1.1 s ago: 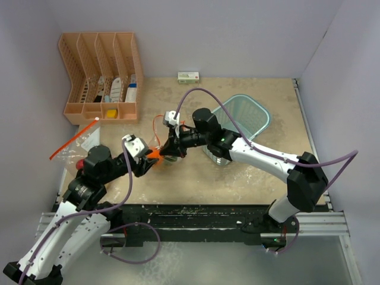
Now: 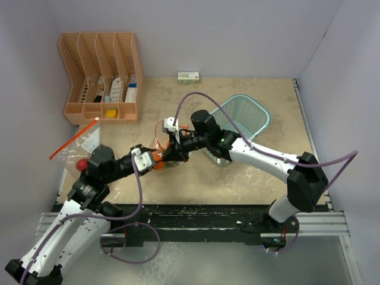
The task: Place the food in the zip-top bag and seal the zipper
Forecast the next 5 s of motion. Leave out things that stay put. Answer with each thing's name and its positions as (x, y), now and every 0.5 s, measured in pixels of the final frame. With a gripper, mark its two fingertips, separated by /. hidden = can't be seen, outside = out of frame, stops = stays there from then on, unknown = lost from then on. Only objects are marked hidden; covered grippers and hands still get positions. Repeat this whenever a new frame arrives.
clear zip-top bag with orange and green food: (167, 149) (165, 149) (163, 150) (162, 155) (162, 155) (161, 156) (161, 156) (161, 156) (162, 155) (164, 154) (166, 152)
robot's left gripper: (158, 150)/(161, 159) (163, 156)/(163, 156) (154, 151)/(154, 151) (151, 152)/(151, 152) (146, 157)/(146, 157) (146, 158)/(146, 158) (146, 158)/(146, 158) (146, 158)/(146, 158) (145, 158)/(145, 158) (141, 157)/(141, 157) (138, 154)/(138, 154)
robot's right gripper: (162, 159)/(162, 159) (163, 160)/(163, 160) (166, 154)/(168, 142) (159, 156)/(159, 142) (156, 155)/(154, 143) (154, 157)/(152, 146) (148, 161)/(145, 152) (144, 162)/(141, 153) (142, 159)/(141, 157) (144, 155)/(143, 154) (150, 151)/(150, 150)

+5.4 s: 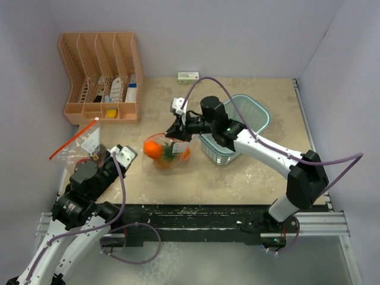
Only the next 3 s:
clear zip-top bag with orange and green food: (167, 151) (172, 149) (175, 149) (176, 150) (168, 152) (158, 150) (154, 146)
robot's left gripper: (133, 149)/(133, 149) (133, 136)/(149, 155) (156, 126)/(167, 147) (165, 139)/(165, 139) (156, 140)/(156, 140) (143, 136)/(143, 136) (136, 132)/(136, 132)
robot's right gripper: (165, 135)/(165, 134) (165, 134)/(165, 132) (165, 136)/(165, 134) (165, 137)/(165, 136) (165, 136)/(165, 134) (178, 128)/(178, 126) (184, 128)/(195, 113)

